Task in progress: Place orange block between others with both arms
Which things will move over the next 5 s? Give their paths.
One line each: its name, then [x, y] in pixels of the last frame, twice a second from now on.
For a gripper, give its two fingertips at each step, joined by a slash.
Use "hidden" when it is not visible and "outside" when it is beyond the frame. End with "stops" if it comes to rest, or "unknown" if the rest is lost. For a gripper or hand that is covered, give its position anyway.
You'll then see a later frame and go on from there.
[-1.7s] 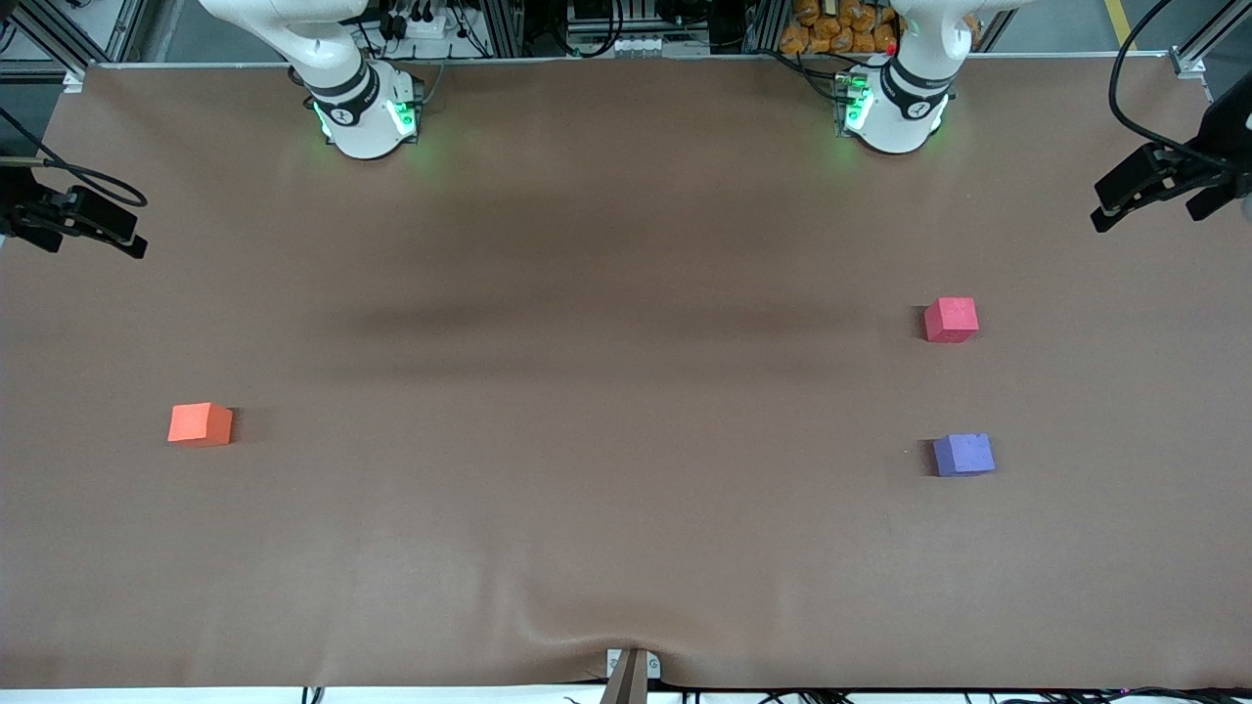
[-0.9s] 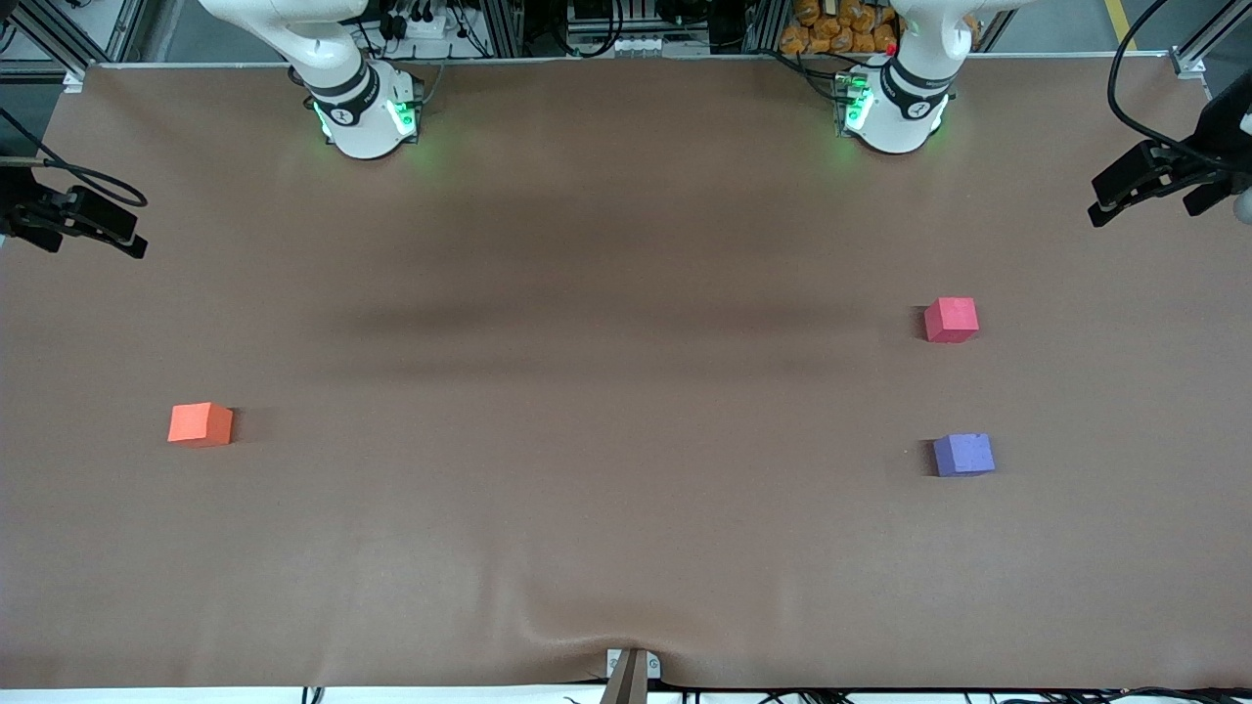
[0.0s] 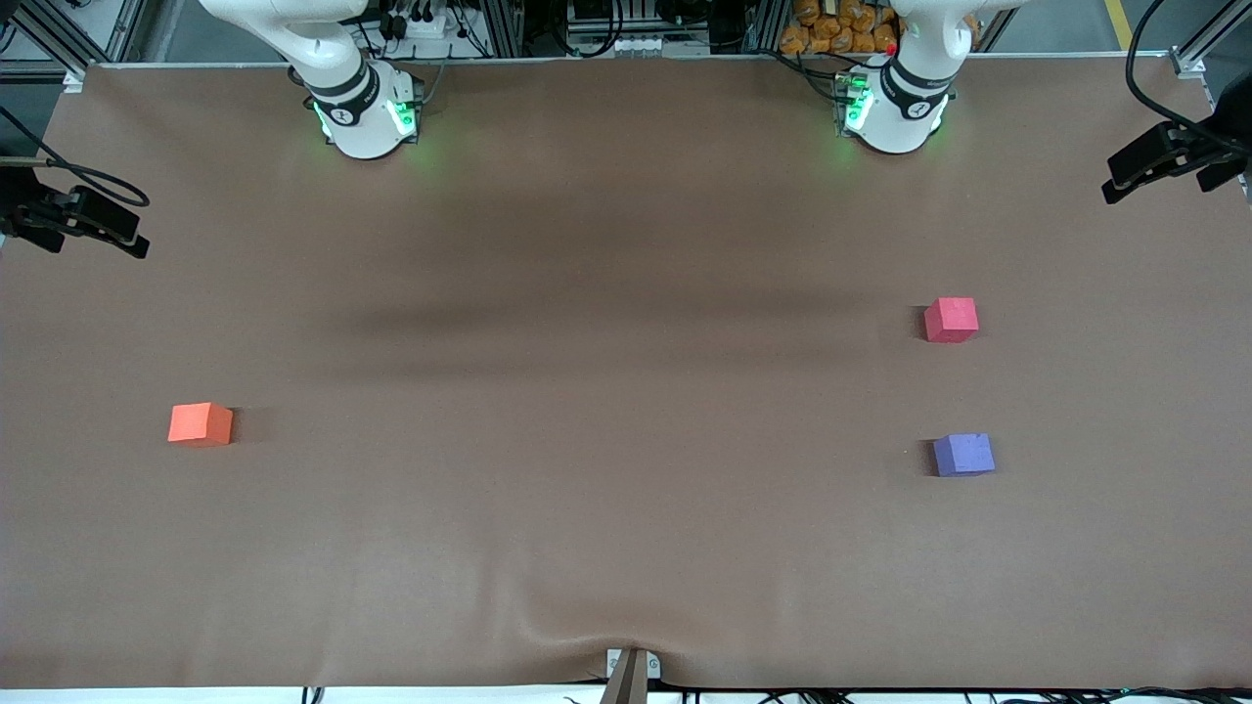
robot's left gripper: [1109, 197]/[1196, 185] [1112, 195]/[1199, 182] [1121, 190]/[1210, 177] [1118, 193]/[1207, 180] [1111, 211]/[1198, 199] [1105, 225]/[1191, 214] [1102, 242]/[1187, 233] [1101, 256]/[1184, 247] [1090, 276]/[1171, 267] [1083, 286]/[1162, 278] [1084, 285]/[1164, 276]
robot's right gripper: [65, 244]/[142, 249] [69, 245]/[147, 250] [70, 246]/[148, 250] [71, 246]/[148, 250] [71, 246]/[149, 250] [72, 246]/[150, 250] [89, 277]/[162, 285] [39, 336]/[115, 350] [98, 393]/[154, 410] [109, 424]/[165, 434] [127, 447]/[181, 446]

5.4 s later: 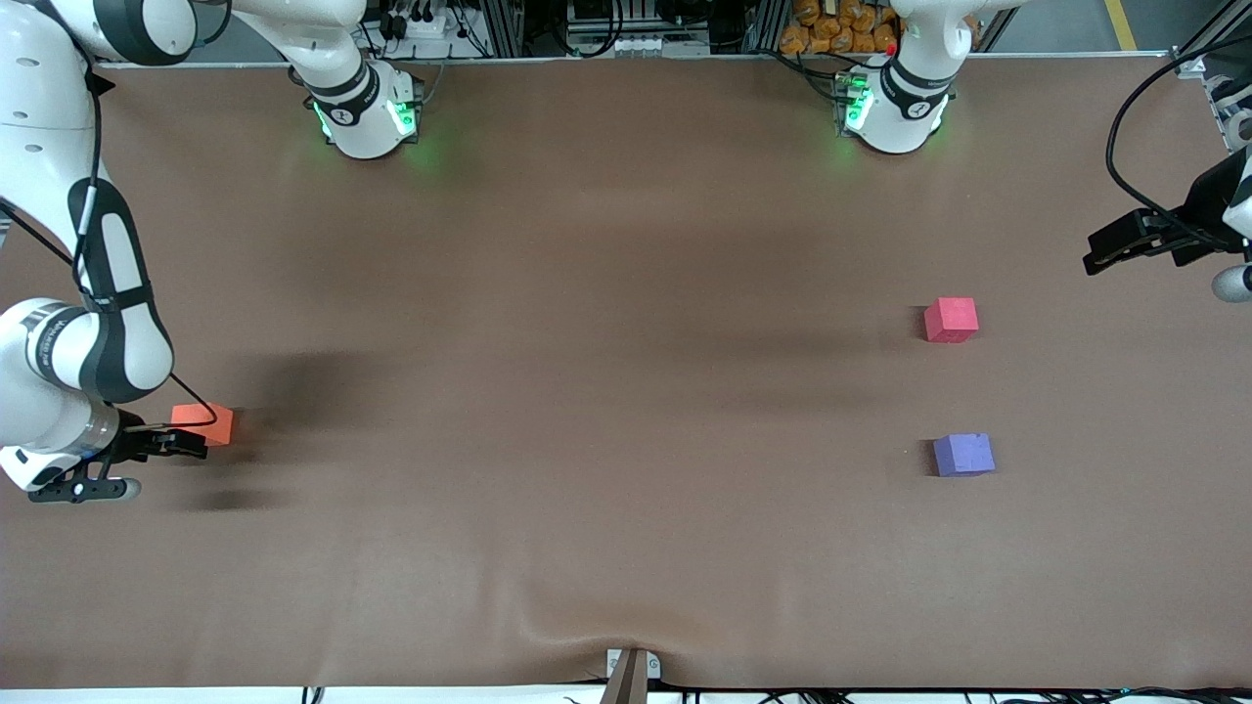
orange block: [200, 424] [200, 424] [200, 424] [201, 424] [204, 422] [205, 420] [205, 420] [201, 418] [204, 420] [235, 422] [362, 408]
robot's right gripper: [145, 454]/[200, 451] [148, 457]/[204, 447] [140, 451]/[196, 438] [150, 445]/[205, 436] [153, 446]/[209, 439] [152, 442]/[208, 435] [151, 427]/[205, 422] [164, 420]/[216, 420] [178, 421]/[212, 422] [202, 426]/[235, 429] [344, 414]/[379, 411]

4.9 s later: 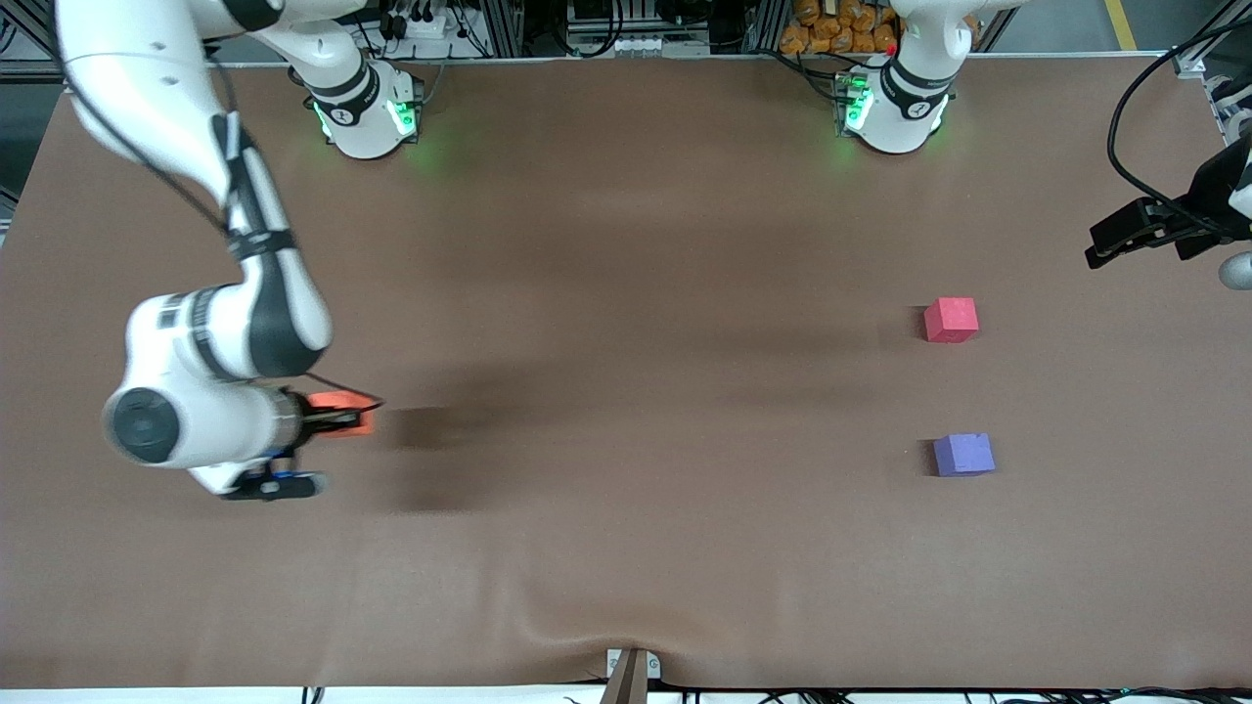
orange block: [342, 413] [464, 383] [586, 354] [638, 340] stops
robot's left gripper: [1093, 262]/[1175, 252] [1092, 262]/[1175, 253] [1090, 260]/[1173, 251] [1090, 260]/[1172, 251] [1062, 274]/[1144, 269] [874, 313]/[947, 326] [695, 312]/[758, 324] [620, 320]/[675, 329] [614, 329]/[667, 336] [606, 334]/[657, 338] [626, 336]/[657, 337]
robot's right gripper: [316, 418]/[351, 417] [491, 376]/[524, 366] [617, 340]/[648, 339] [613, 336]/[657, 340] [569, 352]/[621, 363] [411, 436]/[465, 438] [253, 467]/[306, 460] [171, 439]/[228, 434] [89, 373]/[154, 369] [52, 283]/[121, 288] [46, 253]/[118, 260]

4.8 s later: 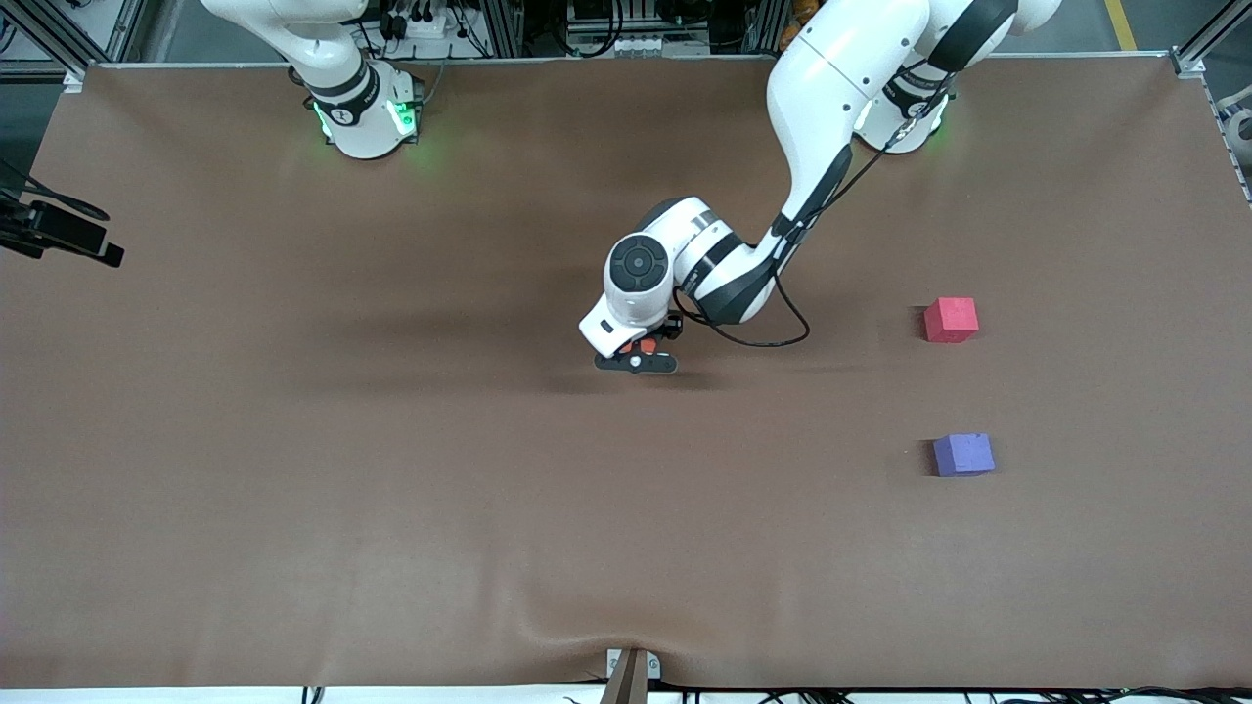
orange block: [638, 340] hidden [912, 428] [953, 398] stops
robot's left gripper: [618, 335]/[654, 336] [725, 396]/[761, 393] [893, 422]/[926, 420] [941, 391]/[972, 392] [957, 385]/[988, 387] [952, 385]/[983, 388] [946, 387]/[976, 390] [946, 389]/[976, 391] [944, 403]/[997, 405] [1047, 360]/[1125, 357] [1088, 300]/[1176, 299]
robot's right gripper: [47, 250]/[118, 257] [29, 262]/[106, 272] [22, 234]/[97, 253] [15, 229]/[88, 251] [6, 240]/[78, 264] [14, 253]/[85, 275] [21, 255]/[92, 277] [38, 250]/[110, 271] [48, 251]/[120, 270] [58, 250]/[131, 269] [39, 249]/[110, 270]

